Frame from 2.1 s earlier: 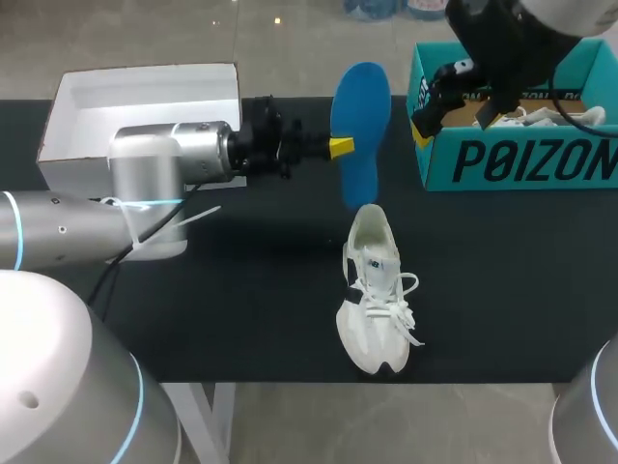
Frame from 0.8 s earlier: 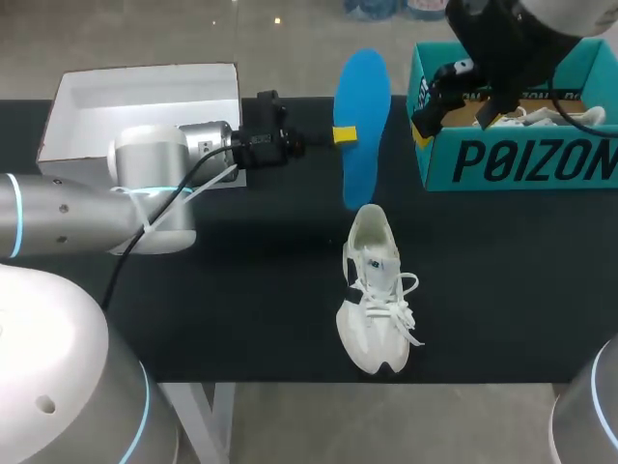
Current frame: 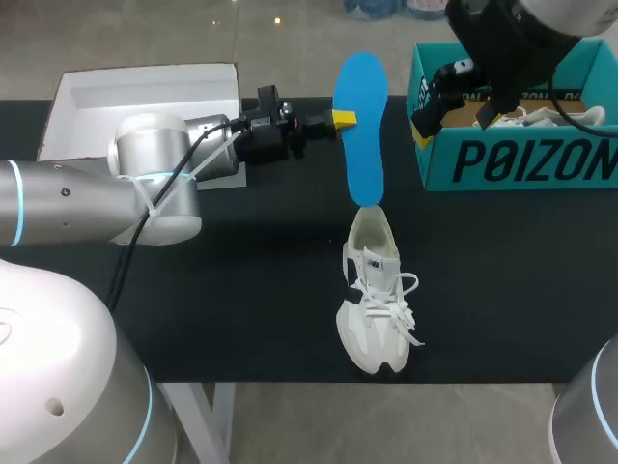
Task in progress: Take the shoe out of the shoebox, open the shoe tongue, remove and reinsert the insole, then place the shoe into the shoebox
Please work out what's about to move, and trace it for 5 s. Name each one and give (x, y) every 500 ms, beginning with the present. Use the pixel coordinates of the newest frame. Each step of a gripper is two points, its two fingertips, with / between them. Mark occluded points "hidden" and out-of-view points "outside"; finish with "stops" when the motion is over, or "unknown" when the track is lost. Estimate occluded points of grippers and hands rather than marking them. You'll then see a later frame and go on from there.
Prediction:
blue and black insole: (361, 125) (375, 132) (372, 138) (372, 139) (372, 139) (372, 139) (370, 139) (366, 147) (365, 141) (365, 141) (363, 146)
robot's left gripper: (355, 121)/(355, 119) (367, 124)/(367, 122) (365, 129)/(364, 127) (364, 130)/(364, 128) (364, 130)/(364, 128) (364, 130)/(364, 128) (364, 131)/(364, 130) (360, 147)/(360, 146) (359, 145)/(360, 145) (359, 145)/(360, 146) (358, 150)/(359, 151)
robot's right gripper: (420, 143)/(475, 126) (420, 143)/(475, 126) (419, 143)/(475, 126) (411, 153)/(468, 133) (375, 152)/(438, 134) stops

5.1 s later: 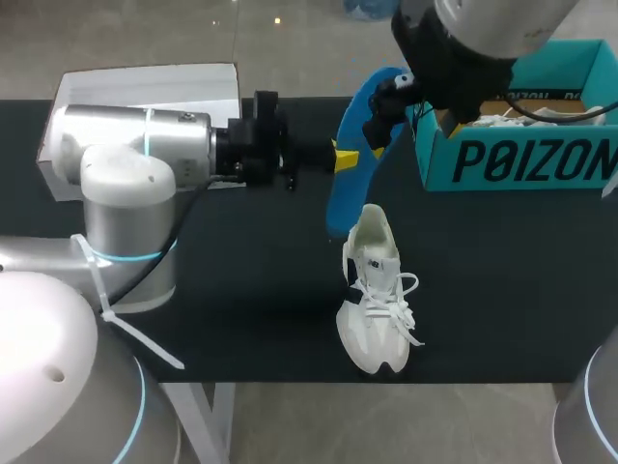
blue and black insole: (362, 147) (358, 154) (360, 143) (359, 144) (356, 156) (354, 154) (354, 163) (354, 181) (354, 178) (353, 166) (347, 164)
robot's left gripper: (356, 156)/(356, 158) (350, 166)/(351, 168) (352, 164)/(352, 166) (351, 157)/(351, 159) (343, 164)/(343, 167) (343, 162)/(343, 165) (341, 169)/(341, 172) (344, 172)/(343, 174) (343, 174)/(342, 176) (343, 159)/(343, 160) (330, 156)/(329, 156)

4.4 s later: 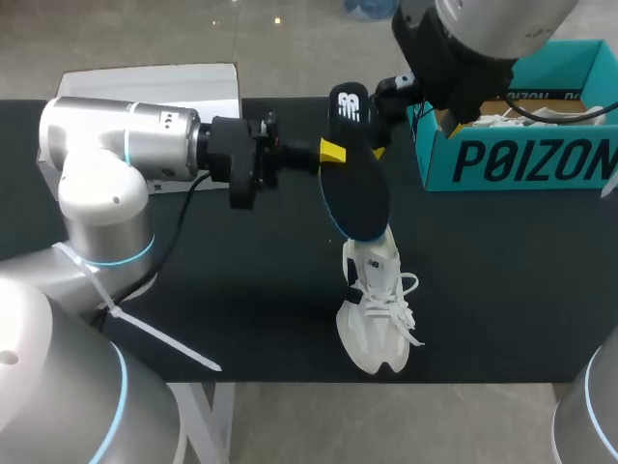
blue and black insole: (354, 166) (349, 165) (343, 163) (338, 161) stops
robot's left gripper: (344, 159)/(344, 160) (330, 154)/(329, 155) stops
robot's right gripper: (377, 152)/(440, 134) (377, 152)/(440, 134) (377, 152)/(440, 134) (377, 152)/(440, 135) (380, 143)/(442, 125) (396, 133)/(451, 129) (405, 153)/(444, 160) (399, 152)/(418, 160) (382, 156)/(399, 163) (349, 159)/(365, 165) (345, 159)/(356, 165)

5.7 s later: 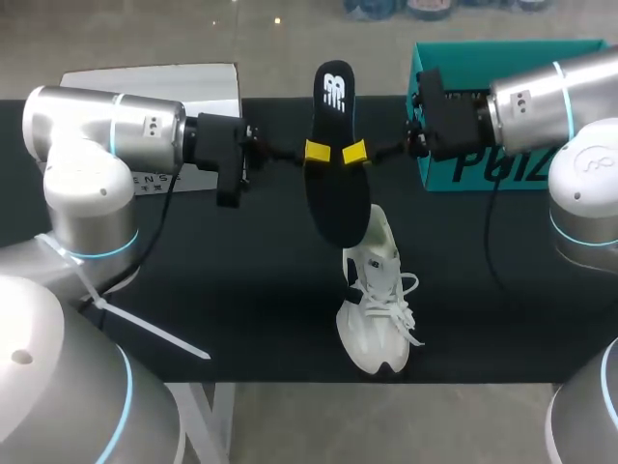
robot's left gripper: (329, 156)/(328, 157) (327, 147)/(323, 157) (286, 167)/(279, 199) (278, 177)/(270, 209) (278, 176)/(270, 208) (272, 176)/(262, 209) (248, 175)/(224, 223) (225, 202)/(193, 254) (204, 199)/(164, 248) (208, 166)/(165, 211) (218, 164)/(171, 202)

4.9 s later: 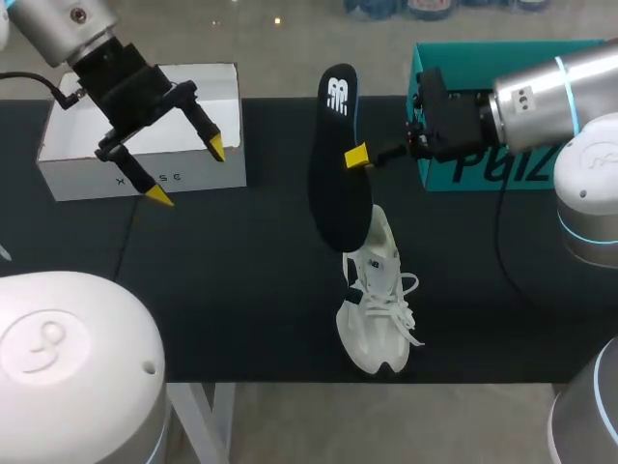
blue and black insole: (340, 164) (345, 160) (366, 159) (380, 157) (383, 169) (383, 183) (379, 197) (375, 214) (374, 218) (373, 222) (372, 228)
robot's right gripper: (346, 161)/(347, 162) (351, 159)/(352, 159) (373, 159)/(374, 159) (389, 157)/(389, 157) (392, 173)/(393, 173) (390, 185)/(390, 185) (386, 204)/(386, 203) (383, 225)/(384, 225) (381, 226)/(381, 226) stops

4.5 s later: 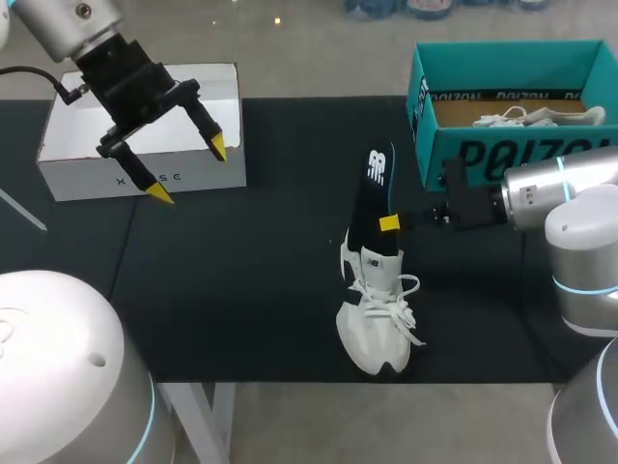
blue and black insole: (373, 222) (372, 228) (371, 233) (371, 242) (372, 242) (372, 245) (371, 260) (371, 266) (372, 266) (371, 274) (371, 285)
robot's right gripper: (381, 226)/(381, 226) (380, 230)/(380, 230) (376, 238)/(377, 238) (376, 245)/(376, 245) (374, 236)/(378, 236) (375, 225)/(378, 224) (375, 248)/(376, 248) (373, 246)/(378, 245) (373, 232)/(379, 231) (376, 245)/(377, 245) (374, 256)/(374, 256)

